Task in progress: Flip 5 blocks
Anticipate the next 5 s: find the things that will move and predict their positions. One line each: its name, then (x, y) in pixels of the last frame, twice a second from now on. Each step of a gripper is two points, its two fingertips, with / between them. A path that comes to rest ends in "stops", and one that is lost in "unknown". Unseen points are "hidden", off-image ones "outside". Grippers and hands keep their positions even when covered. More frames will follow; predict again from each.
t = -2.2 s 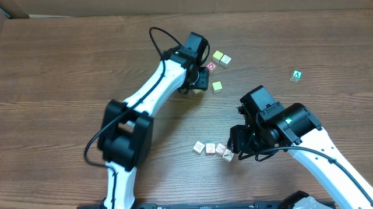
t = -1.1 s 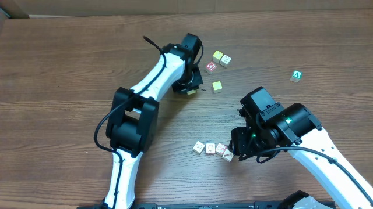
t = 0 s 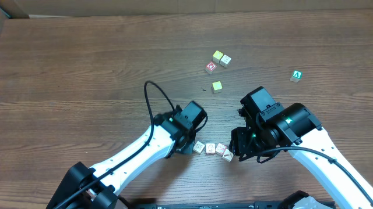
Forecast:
wooden block with acorn picture: hidden hidden hidden hidden hidden (183, 143) (185, 144) (189, 146) stops
robot's left gripper: (177, 143)/(181, 144) (182, 145)/(185, 146) (179, 144)/(190, 146) (178, 142)/(187, 144) (166, 135)/(167, 135) (170, 144)/(170, 144) (174, 145)/(174, 145) (181, 148)/(181, 148) stops

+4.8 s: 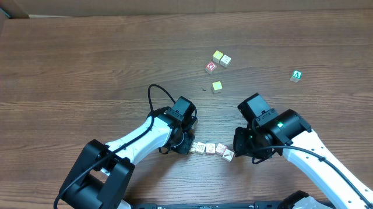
robot's right gripper: (235, 149)/(244, 151) (229, 137)/(233, 137) (227, 136)/(229, 137) (220, 143)/(222, 143) (220, 145)/(221, 145) (217, 142)/(219, 142) (215, 142)/(217, 142) (211, 146)/(213, 146) (217, 136)/(219, 136) (207, 134)/(210, 133) (226, 136)/(227, 136)

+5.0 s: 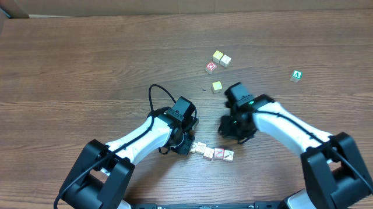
robot's left gripper: (184, 149)/(184, 149) (184, 149)/(184, 149) (184, 149)/(184, 150) (183, 149)/(184, 150) (183, 150)/(183, 150) (182, 149)/(184, 150) (175, 144)/(179, 145) (166, 140)/(171, 141) (166, 140)/(171, 141) (166, 140)/(171, 141) (171, 142)/(173, 143)
robot's right gripper: (223, 136)/(224, 136) (245, 153)/(246, 153) (237, 163)/(238, 163) (234, 164)/(235, 164) (233, 166)/(233, 166) (234, 156)/(235, 156) (224, 141)/(227, 141) (212, 135)/(215, 135) (202, 146)/(204, 145) (202, 139)/(203, 139) (211, 138)/(211, 138)

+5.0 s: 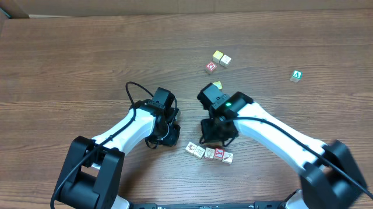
robot's left gripper: (171, 142)/(173, 143) (180, 143)/(180, 143) (186, 148)/(186, 148) (178, 143)/(180, 144) stops
robot's right gripper: (211, 138)/(211, 138) (241, 155)/(241, 155) (243, 168)/(243, 168) (227, 150)/(228, 150) (219, 148)/(220, 147) (215, 144)/(215, 144) (212, 149)/(213, 148) (214, 147)/(214, 147) (228, 138)/(228, 138) (224, 146)/(224, 146) (222, 151)/(223, 150)

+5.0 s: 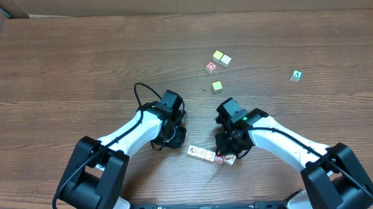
robot's right gripper: (222, 151)/(223, 150) (221, 151)/(222, 151) (220, 151)/(221, 151) (218, 149)/(219, 149) (235, 138)/(235, 138) (234, 147)/(234, 147) (231, 151)/(232, 151) (227, 153)/(228, 153) (245, 151)/(245, 151) (251, 163)/(251, 163) (240, 165)/(240, 165)

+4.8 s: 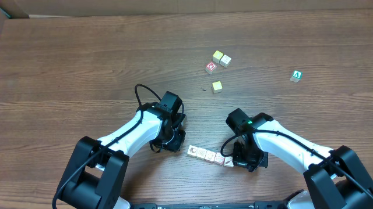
wooden block with acorn picture: (192, 151) (192, 151) (192, 151) (190, 151) (189, 151) (187, 150) (185, 148) (182, 145) (180, 143) (180, 141) (180, 139)
wooden block with X: (201, 154) (201, 154) (201, 154) (199, 154) (197, 153) (195, 153) (192, 151) (189, 149) (187, 147) stops
wooden block with faint picture: (210, 156) (210, 156) (209, 156) (208, 156) (206, 156) (203, 156) (200, 154) (197, 154) (194, 153) (194, 152) (194, 150)
wooden block with red Y: (219, 159) (219, 159) (218, 159) (216, 159) (214, 158) (213, 158) (210, 158) (205, 158) (202, 158) (201, 157) (201, 155)
wooden block with hammer picture: (229, 161) (229, 161) (228, 162) (226, 162) (224, 162) (221, 163) (219, 162) (213, 164) (209, 166) stops
robot's left gripper: (174, 148)/(178, 148) (176, 148)/(176, 148) (182, 151)/(182, 151) (182, 151)/(182, 151) (182, 149)/(182, 149) (181, 148)/(181, 148) (179, 144)/(179, 144) (177, 142)/(177, 142) (175, 140)/(175, 140) (176, 137)/(176, 137) (176, 135)/(176, 135)
robot's right gripper: (246, 167)/(246, 167) (237, 166)/(237, 166) (235, 166)/(235, 166) (232, 167)/(232, 167) (230, 166)/(230, 166) (227, 167)/(227, 167) (223, 167)/(223, 167) (219, 168)/(219, 168) (213, 172)/(213, 172) (214, 170)/(214, 170) (214, 168)/(214, 168)

